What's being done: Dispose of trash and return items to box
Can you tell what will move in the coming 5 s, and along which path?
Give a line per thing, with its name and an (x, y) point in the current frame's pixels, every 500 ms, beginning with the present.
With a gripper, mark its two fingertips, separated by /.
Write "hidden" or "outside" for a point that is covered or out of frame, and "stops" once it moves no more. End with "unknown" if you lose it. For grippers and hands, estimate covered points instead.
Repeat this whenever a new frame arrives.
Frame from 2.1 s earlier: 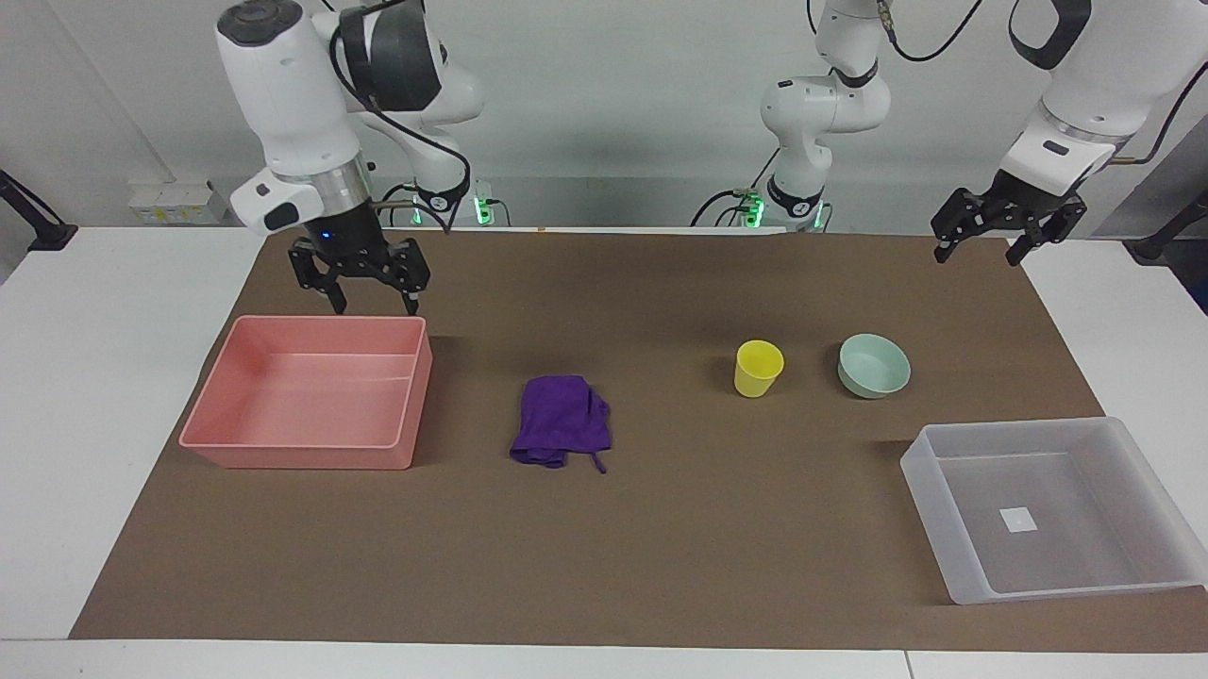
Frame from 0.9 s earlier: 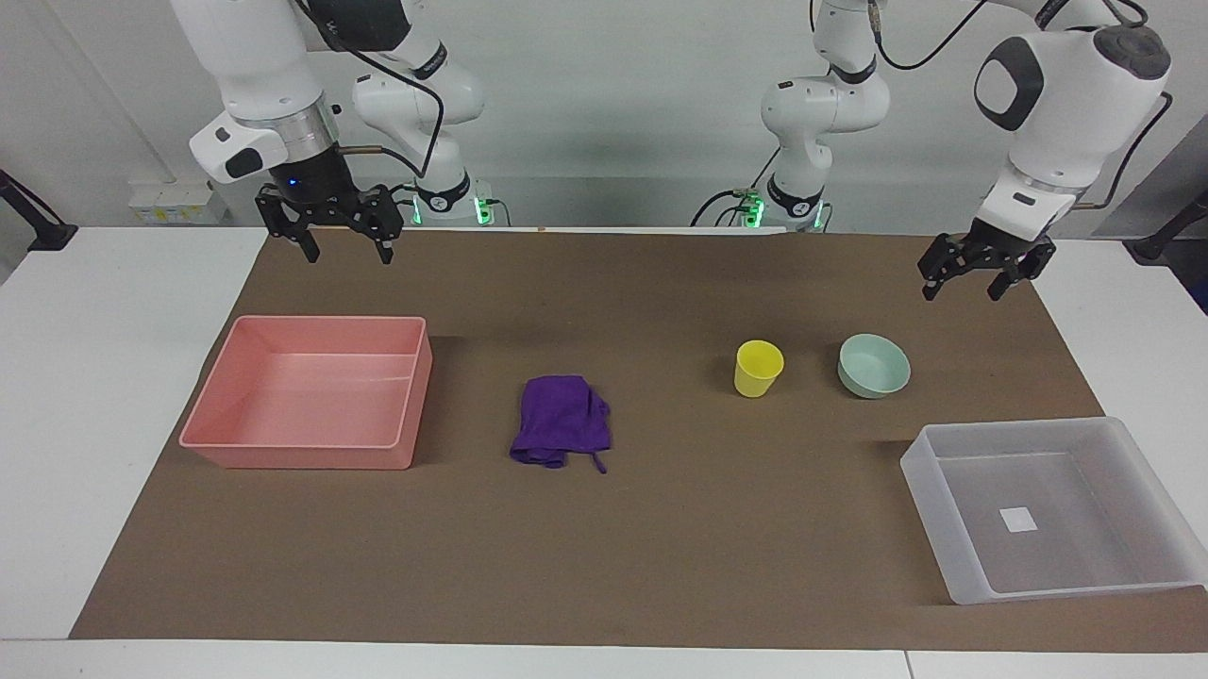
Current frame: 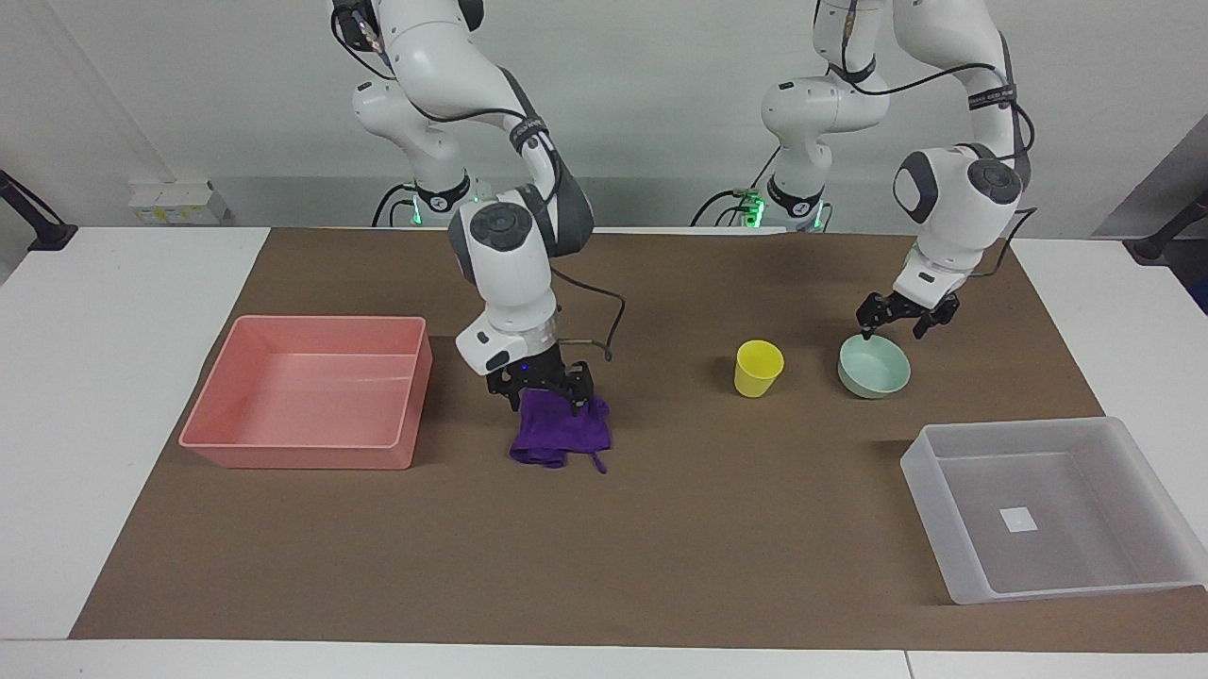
purple cloth: (561, 421) (561, 421) (560, 421) (553, 421) (485, 369) (346, 339) (317, 379) (332, 404) stops
pale green bowl: (874, 366) (870, 358) (866, 350) (912, 345) (987, 388) (1025, 470) (1008, 500) (997, 505) stops
left gripper: (515, 409)/(579, 411) (525, 413)/(583, 415) (536, 408)/(571, 410) (549, 400)/(561, 400) (483, 345)/(493, 345) (339, 319)/(349, 317) (310, 362)/(320, 360) (311, 388)/(337, 388) (297, 367)/(351, 371) (284, 304)/(352, 311) (271, 250)/(343, 257)
right gripper: (866, 339)/(917, 338) (876, 341)/(897, 343) (893, 342)/(901, 344) (946, 332)/(953, 334) (1023, 371)/(1030, 375) (1059, 450)/(1065, 455) (1039, 481)/(1044, 487) (1020, 479)/(1044, 482) (963, 433)/(1015, 434) (851, 384)/(912, 388) (784, 377)/(834, 382)

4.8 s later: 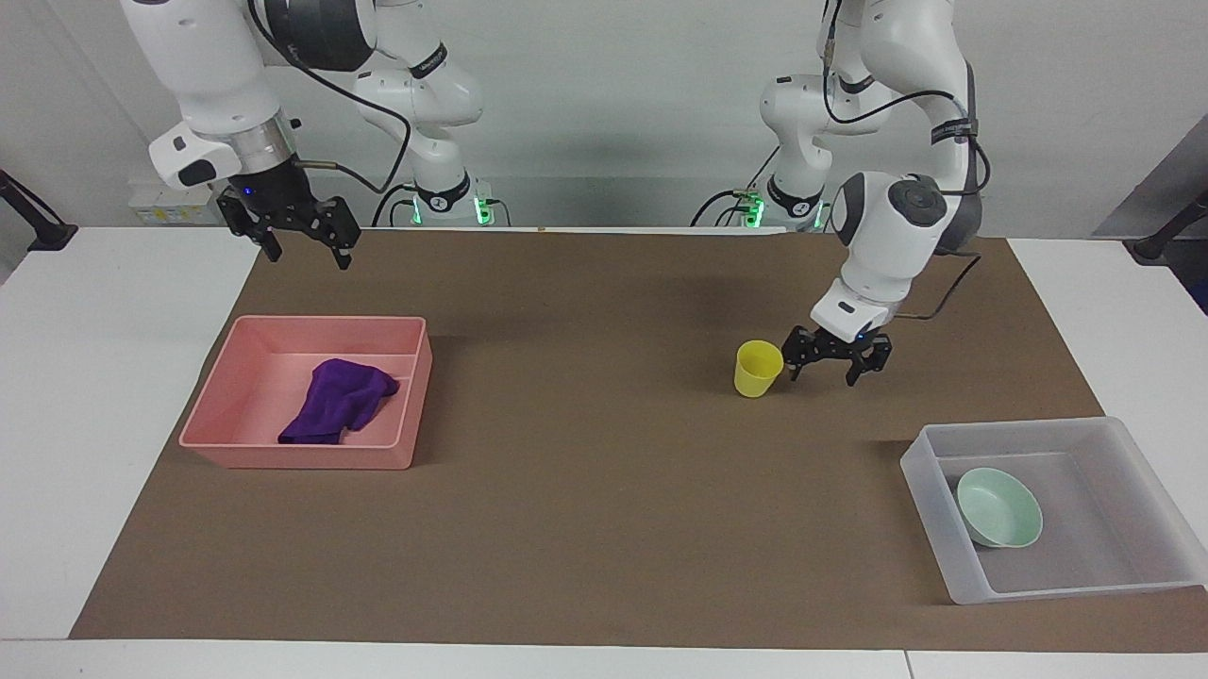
yellow cup: (759, 368) (759, 368) (778, 372) (867, 399) (993, 439) (1013, 475) (993, 489) stops
left gripper: (274, 260)/(345, 268) (267, 237)/(340, 244) (265, 227)/(339, 235) (267, 228)/(340, 236) (268, 228)/(340, 236) (270, 228)/(342, 236) (268, 228)/(340, 236) (266, 230)/(339, 237) (264, 232)/(338, 238) (264, 232)/(338, 238) (263, 217)/(337, 224)
right gripper: (791, 379)/(851, 385) (777, 374)/(813, 378) (793, 372)/(809, 375) (885, 393)/(893, 397) (1012, 435)/(1019, 439) (1032, 469)/(1039, 473) (1010, 482)/(1017, 486) (986, 432)/(1032, 437) (966, 368)/(1041, 375) (954, 303)/(1030, 312) (933, 271)/(1008, 282)

